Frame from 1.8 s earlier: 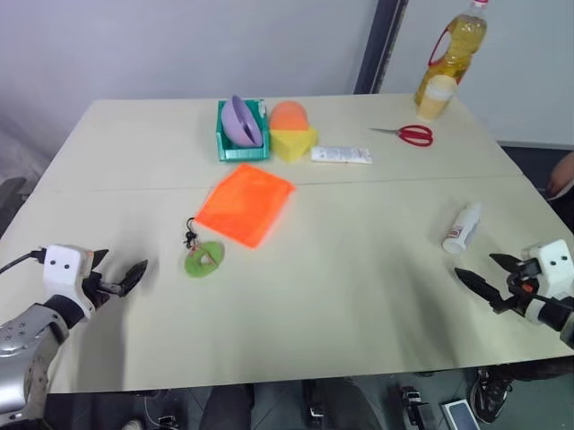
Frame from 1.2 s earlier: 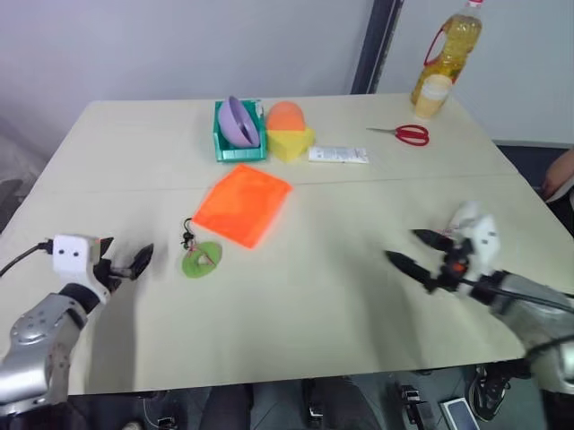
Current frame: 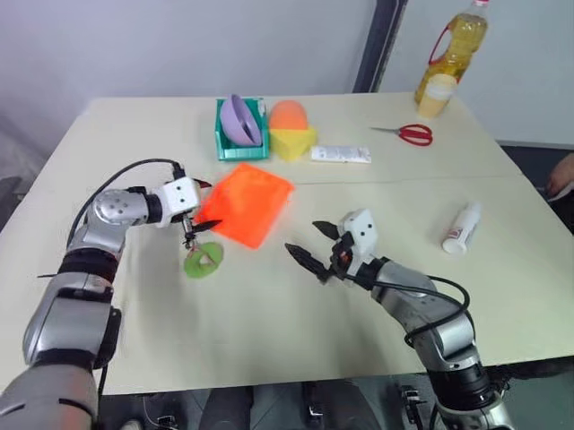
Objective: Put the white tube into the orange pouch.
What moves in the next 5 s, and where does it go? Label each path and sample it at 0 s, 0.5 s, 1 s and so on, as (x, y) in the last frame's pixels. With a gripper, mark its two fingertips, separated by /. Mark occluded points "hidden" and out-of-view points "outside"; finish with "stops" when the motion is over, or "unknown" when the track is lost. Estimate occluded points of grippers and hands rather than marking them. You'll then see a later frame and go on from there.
left gripper: (213, 185)/(222, 220) (221, 191)/(227, 226) (229, 196)/(231, 232) (237, 201)/(236, 238) (241, 206)/(240, 242) (241, 206)/(240, 242) (240, 207)/(239, 243) (240, 203)/(240, 239) (237, 196)/(238, 231) (231, 189)/(234, 222) (225, 182)/(229, 212)

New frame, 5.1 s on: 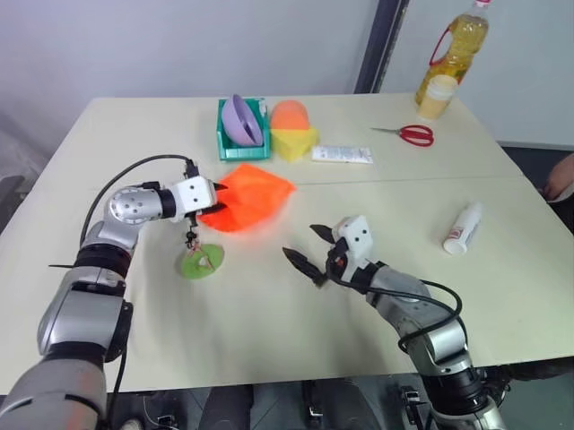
orange drawstring pouch: (248, 199) (264, 201) (274, 204) (276, 204) (276, 204) (277, 204) (284, 208) (293, 213) (297, 210) stops
white tube with red label: (462, 228) (462, 228) (462, 228) (436, 231) (370, 237) (304, 243) (303, 231) (297, 217) (295, 216) stops
round green drawstring tag: (203, 261) (207, 259) (210, 257) (211, 256) (213, 256) (214, 256) (215, 254) (223, 254) (226, 253) (230, 252) (230, 252)
left gripper: (228, 187)/(228, 206) (258, 187)/(259, 197) (276, 190)/(279, 197) (280, 192)/(283, 199) (279, 192)/(282, 198) (279, 191)/(282, 197) (285, 199)/(288, 206) (298, 207)/(300, 213) (295, 200)/(300, 205) (294, 193)/(301, 199) (280, 194)/(293, 209)
right gripper: (282, 248)/(309, 226) (400, 228)/(434, 222) (449, 227)/(477, 230) (427, 239)/(447, 240) (368, 250)/(386, 243) (309, 261)/(325, 245) (306, 247)/(320, 233) (291, 226)/(307, 209) (285, 236)/(314, 210) (275, 251)/(303, 232) (274, 264)/(300, 244)

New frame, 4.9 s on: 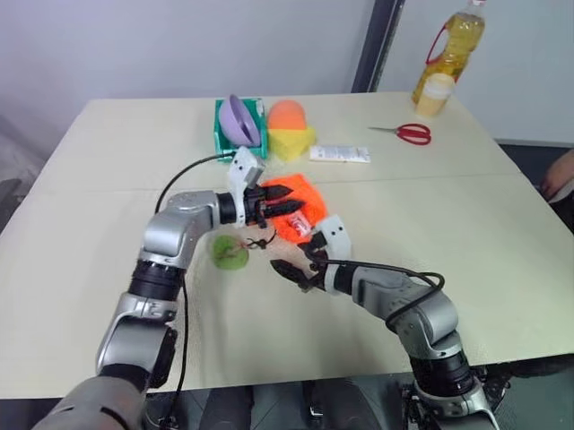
left gripper: (293, 190)/(305, 202) (228, 210)/(246, 236) (216, 218)/(235, 247) (200, 230)/(221, 256) (198, 227)/(219, 254) (211, 225)/(231, 255) (217, 225)/(235, 254) (219, 231)/(231, 249) (222, 235)/(230, 242) (218, 232)/(225, 238) (217, 232)/(224, 238)
right gripper: (270, 261)/(297, 245) (291, 279)/(311, 241) (277, 267)/(296, 225) (253, 258)/(268, 217) (250, 265)/(264, 230) (251, 264)/(264, 237) (253, 261)/(265, 237) (254, 252)/(261, 240) (255, 246)/(259, 242) (254, 253)/(263, 236) (250, 254)/(259, 234)

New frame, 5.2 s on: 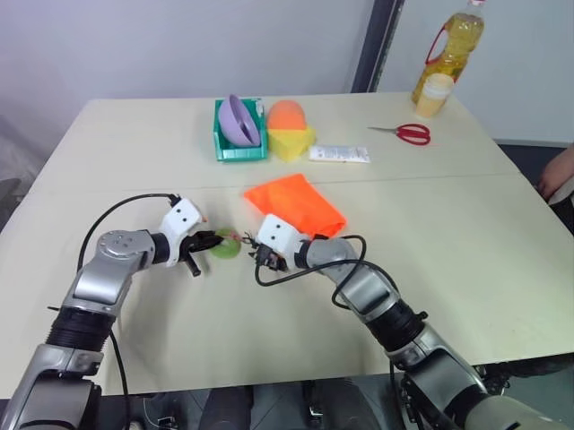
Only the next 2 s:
orange drawstring pouch: (297, 210) (297, 210) (293, 209) (289, 210) (285, 211)
round green drawstring tag: (225, 244) (224, 244) (209, 233) (192, 231) (178, 233)
left gripper: (217, 232)/(224, 238) (217, 233)/(224, 239) (201, 223)/(208, 228) (179, 218)/(195, 228) (161, 213)/(191, 231)
right gripper: (248, 254)/(257, 233) (252, 245)/(256, 240) (257, 245)/(261, 239) (261, 255)/(269, 237) (262, 267)/(279, 229)

